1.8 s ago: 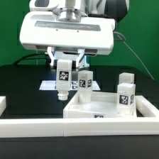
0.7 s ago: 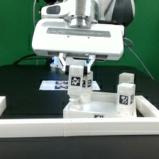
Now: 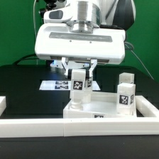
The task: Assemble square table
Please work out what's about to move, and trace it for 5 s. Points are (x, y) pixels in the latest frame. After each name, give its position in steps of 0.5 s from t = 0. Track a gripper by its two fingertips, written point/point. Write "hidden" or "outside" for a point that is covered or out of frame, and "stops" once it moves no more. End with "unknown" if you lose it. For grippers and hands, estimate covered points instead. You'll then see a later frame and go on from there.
white table leg: (78, 88) (79, 88) (76, 88) (76, 88) (77, 88) (79, 89) (78, 90) (77, 91) (74, 92) stops
white square tabletop: (102, 107) (102, 107) (102, 107) (102, 107) (102, 107) (102, 107) (101, 107) (101, 107) stops
gripper: (71, 78)/(84, 79) (73, 78)/(86, 79) (70, 78)/(83, 79) (70, 78)/(83, 79) (71, 78)/(84, 80) (73, 79)/(86, 80) (73, 80)/(86, 81) (71, 83)/(84, 84) (69, 84)/(81, 86) (68, 85)/(84, 86) (62, 85)/(90, 87)

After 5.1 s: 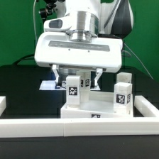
white table leg: (73, 92) (73, 92) (73, 92) (73, 92) (73, 92) (73, 92) (75, 92) (80, 92) (85, 92) (89, 93) (90, 93)
white square tabletop: (99, 107) (99, 107) (99, 107) (99, 107) (99, 107) (99, 107) (100, 106) (103, 106) (105, 105) (107, 105) (107, 105)
gripper: (62, 85)/(90, 87) (59, 79)/(88, 81) (62, 84)/(90, 84) (63, 85)/(91, 83) (60, 85)/(89, 83) (63, 85)/(83, 84) (67, 85)/(79, 84) (72, 85)/(83, 86) (81, 85)/(87, 87) (81, 84)/(89, 88) (79, 85)/(100, 88)

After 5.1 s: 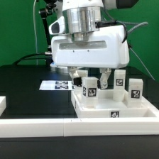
gripper: (79, 85)/(100, 87) (79, 86)/(106, 87) (77, 87)/(105, 85) (79, 87)/(102, 85) (84, 87)/(97, 86) (82, 86)/(95, 86) (82, 86)/(92, 87) (83, 86)/(88, 88) (85, 86)/(86, 88) (84, 85)/(90, 90) (83, 86)/(101, 89)

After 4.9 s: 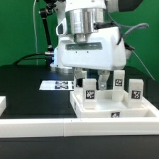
gripper: (82, 86)/(99, 89) (80, 87)/(105, 88) (78, 88)/(106, 87) (75, 88)/(103, 87) (82, 88)/(95, 87) (82, 88)/(95, 88) (84, 87)/(93, 87) (87, 86)/(92, 88) (90, 86)/(90, 88) (88, 85)/(94, 90) (83, 85)/(103, 88)

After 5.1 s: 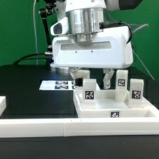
gripper: (82, 85)/(103, 87) (75, 88)/(102, 87) (75, 88)/(103, 87) (82, 88)/(94, 87) (82, 87)/(94, 88) (84, 87)/(92, 88) (91, 86)/(92, 88) (91, 87)/(91, 89) (86, 86)/(96, 90) (82, 87)/(101, 90) (79, 88)/(105, 89)

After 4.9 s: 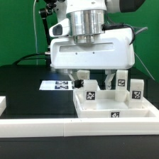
gripper: (80, 88)/(104, 89) (77, 88)/(105, 88) (75, 89)/(103, 88) (82, 88)/(95, 88) (83, 88)/(95, 88) (86, 87)/(95, 89) (90, 87)/(93, 89) (92, 87)/(90, 89) (91, 87)/(89, 91) (86, 85)/(97, 90) (79, 85)/(100, 89)

